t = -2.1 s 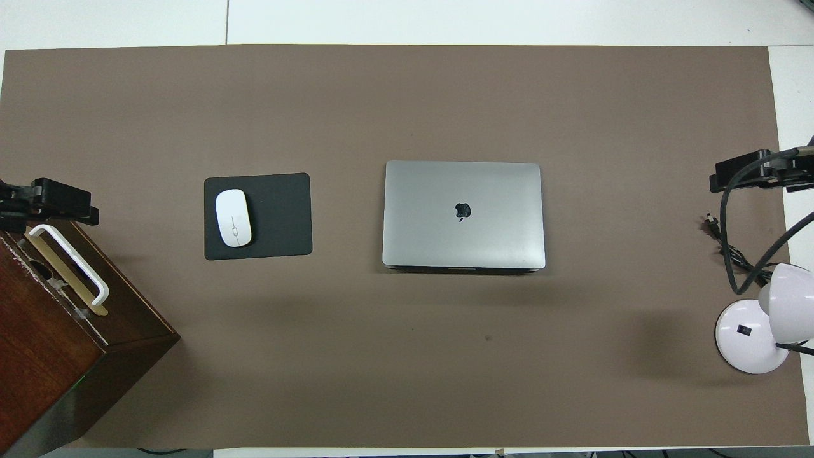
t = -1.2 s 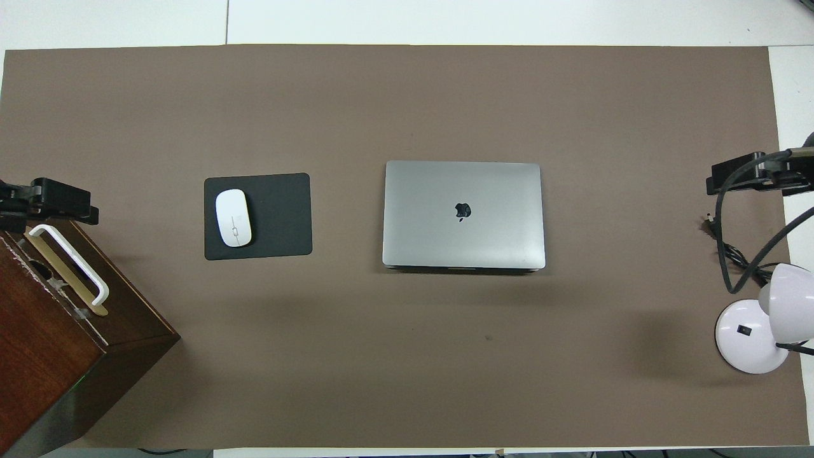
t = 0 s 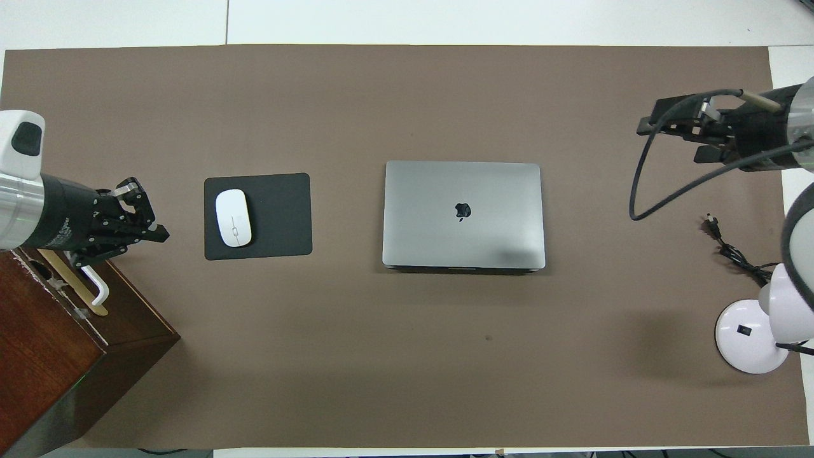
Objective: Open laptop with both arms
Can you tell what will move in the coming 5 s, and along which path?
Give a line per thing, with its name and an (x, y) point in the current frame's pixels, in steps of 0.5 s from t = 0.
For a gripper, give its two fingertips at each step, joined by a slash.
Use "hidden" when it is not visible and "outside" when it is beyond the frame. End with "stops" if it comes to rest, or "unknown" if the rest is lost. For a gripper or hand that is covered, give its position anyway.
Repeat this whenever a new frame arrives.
robot's left gripper: (160, 231)/(160, 232) (212, 224)/(212, 224) (269, 226)/(269, 227) (318, 229)/(318, 229) (337, 237)/(337, 238) (365, 253)/(365, 253) (376, 255)/(376, 255) (384, 255)/(384, 255) (386, 254)/(387, 254) stops
robot's right gripper: (698, 153)/(644, 128) (600, 133)/(567, 88) (546, 161)/(528, 110) (514, 213)/(500, 163) (477, 243)/(467, 194) (480, 270)/(470, 226) (486, 292)/(474, 249) (491, 294)/(480, 253) (495, 281)/(486, 240) (496, 277)/(488, 237) (497, 273)/(490, 234)

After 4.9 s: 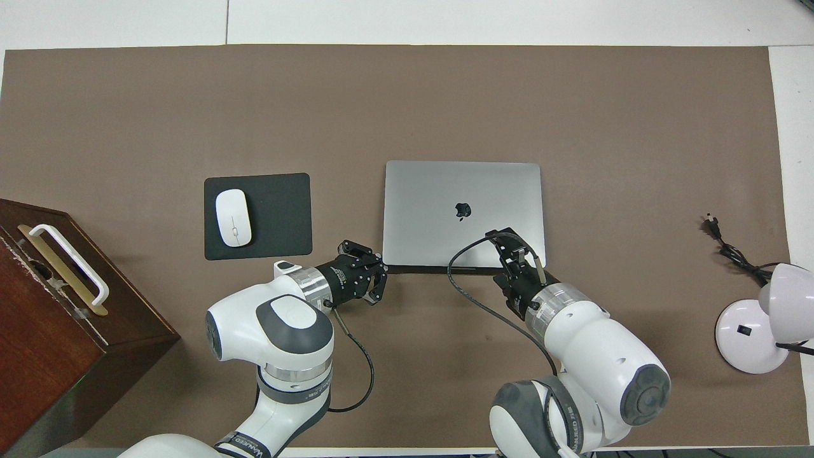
robot's right gripper: (497, 274)/(489, 234) (493, 276)/(488, 236) (480, 296)/(474, 256) (483, 301)/(477, 262) (484, 299)/(477, 262) (480, 293)/(472, 255) (480, 282)/(473, 244) (484, 274)/(476, 237) (488, 265)/(481, 227) (486, 261)/(478, 223) (483, 248)/(475, 208)

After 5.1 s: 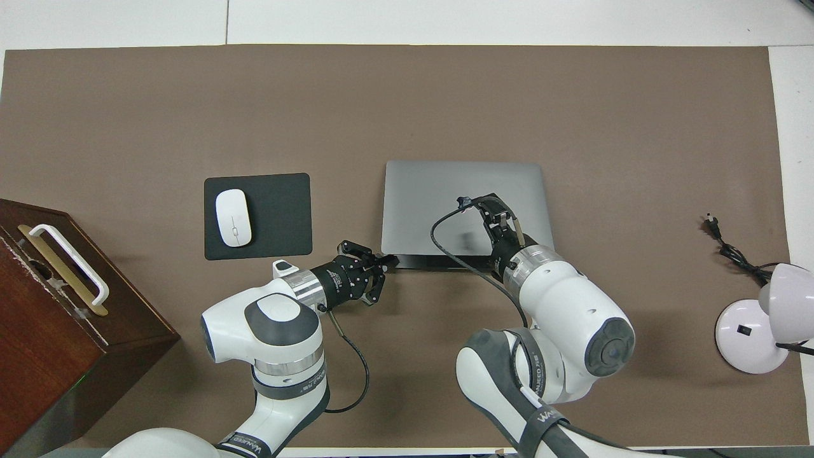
silver laptop: (466, 215) (466, 215) (467, 215) (466, 214) (464, 214) (466, 204) (467, 197) stops
robot's left gripper: (391, 254)/(391, 254) (391, 254)/(391, 254) (391, 254)/(391, 254) (391, 254)/(392, 254) (391, 254)/(392, 254) (391, 254)/(392, 254) (391, 254)/(392, 254) (391, 254)/(392, 254) (391, 254)/(392, 254) (385, 238)/(385, 238) (354, 192)/(354, 192)
robot's right gripper: (483, 242)/(476, 201) (479, 223)/(473, 181) (477, 207)/(472, 164) (485, 181)/(481, 134) (495, 166)/(490, 117) (507, 146)/(502, 96) (516, 137)/(511, 87) (520, 125)/(515, 74) (510, 136)/(502, 84) (541, 140)/(535, 80) (618, 138)/(601, 76)

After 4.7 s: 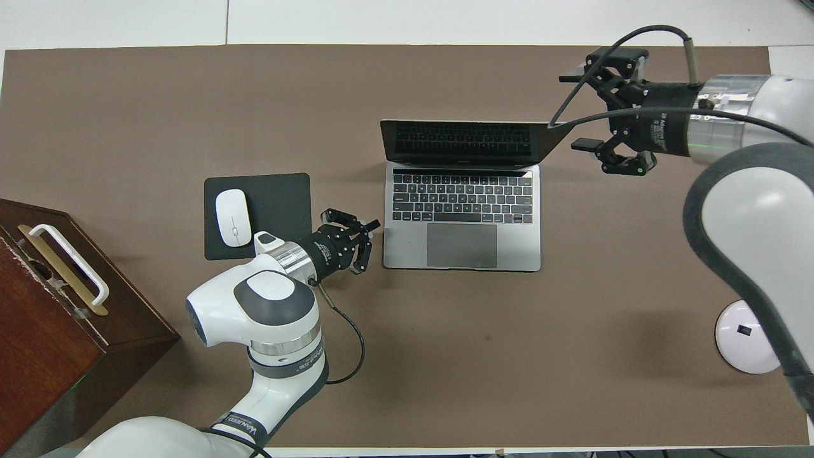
robot's left gripper: (374, 218)/(375, 218) (332, 171)/(333, 171) (277, 136)/(277, 137) (217, 136)/(217, 136) (173, 175)/(172, 176) (126, 224)/(125, 224) (124, 246)/(104, 254) (120, 225)/(58, 245) (105, 215)/(37, 229) (112, 214)/(44, 227) (108, 208)/(39, 221)
robot's right gripper: (578, 140)/(567, 78) (654, 140)/(625, 86) (753, 146)/(697, 118) (801, 168)/(732, 155) outside/(744, 182) outside/(761, 186) outside/(776, 190) outside/(777, 190) outside/(767, 192) outside/(761, 200) outside/(761, 201)

